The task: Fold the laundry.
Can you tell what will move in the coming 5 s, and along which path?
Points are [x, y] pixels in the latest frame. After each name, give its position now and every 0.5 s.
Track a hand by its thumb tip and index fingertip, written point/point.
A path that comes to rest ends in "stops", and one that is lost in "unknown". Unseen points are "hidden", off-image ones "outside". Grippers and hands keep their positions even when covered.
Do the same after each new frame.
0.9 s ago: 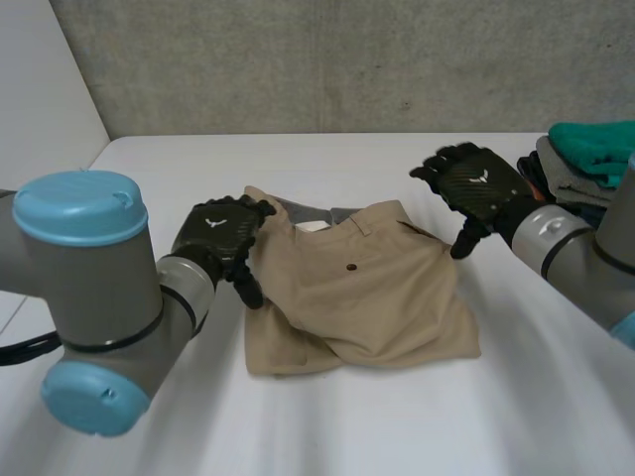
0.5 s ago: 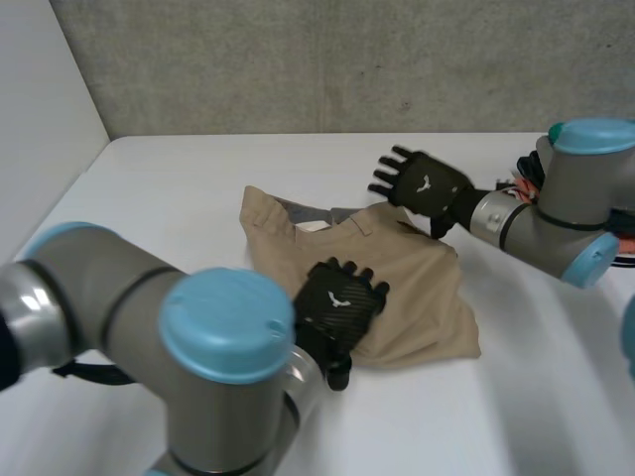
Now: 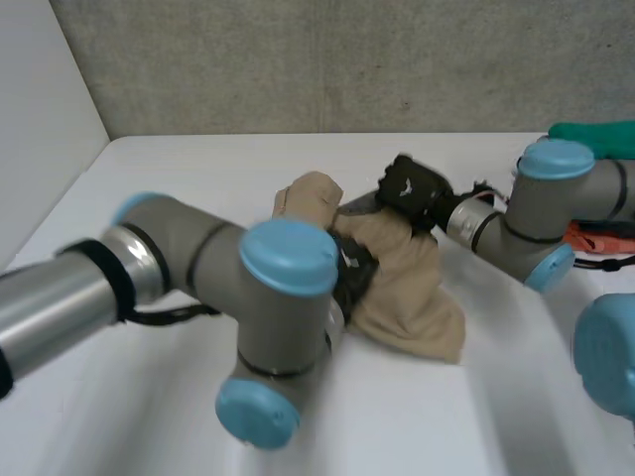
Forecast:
khaki shorts: [367, 271] [342, 256] [326, 249] [328, 248] [331, 215] [273, 203] [283, 253] [290, 266] [288, 257] [286, 245] [284, 238]
left robot hand: [347, 319]/[373, 260] [284, 260]/[315, 193] [231, 271]/[258, 190] [249, 323]/[263, 237] [243, 236]/[253, 187] [174, 82]/[180, 58] [187, 133]/[185, 62] [179, 267]/[201, 193] [185, 379]/[218, 303] [192, 350]/[222, 284] [201, 292]/[215, 263]
right robot hand: [417, 231]/[379, 200] [428, 251]/[399, 185] [447, 271]/[404, 194] [437, 258]/[399, 210] [437, 160]/[427, 123] [431, 82]/[430, 47] [370, 133]/[361, 50] [420, 265]/[392, 206] [419, 320]/[384, 270] [405, 291]/[377, 242] [401, 254]/[382, 226]

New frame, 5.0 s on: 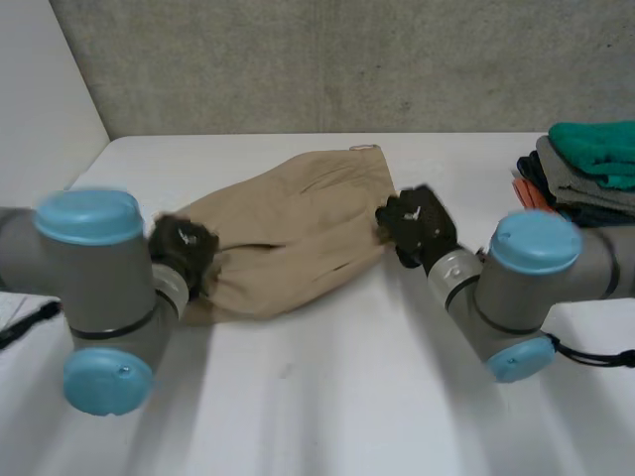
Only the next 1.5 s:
khaki shorts: [284, 238] [308, 178] [318, 49] [346, 167]
left robot hand: [201, 292]/[215, 263] [148, 106]/[164, 73] outside [234, 256]/[252, 218]
right robot hand: [401, 254]/[382, 226] [470, 105]/[461, 79] outside [468, 244]/[453, 216]

